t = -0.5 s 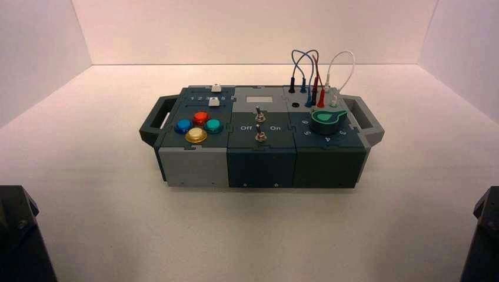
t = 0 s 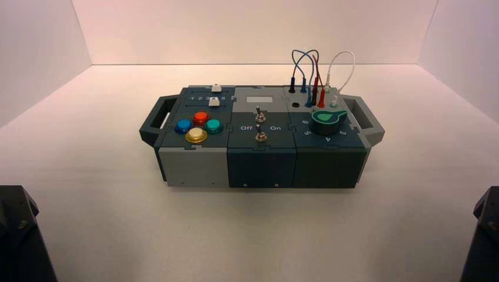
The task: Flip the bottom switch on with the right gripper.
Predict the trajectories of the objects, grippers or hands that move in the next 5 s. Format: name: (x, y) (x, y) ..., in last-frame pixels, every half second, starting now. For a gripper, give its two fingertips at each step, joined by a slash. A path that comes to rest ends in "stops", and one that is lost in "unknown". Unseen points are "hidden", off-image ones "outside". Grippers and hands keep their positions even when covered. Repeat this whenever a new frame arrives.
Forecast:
left gripper: outside outside outside (149, 81)/(153, 80) (159, 112)/(163, 111) (163, 120)/(167, 118) stops
right gripper: outside outside outside (345, 5)/(346, 8) (334, 19)/(337, 23) (324, 32)/(328, 36) (301, 45)/(305, 48) (278, 52)/(281, 55) (257, 70)/(261, 72) (235, 100)/(239, 101) (240, 122)/(244, 124)

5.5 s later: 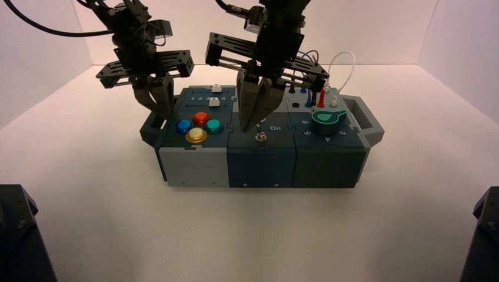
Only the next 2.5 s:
right gripper: (242, 132)/(246, 132) (245, 134)/(249, 135) (245, 138)/(249, 139) (246, 140)/(250, 140) (254, 133)/(258, 133) (249, 118)/(253, 119)

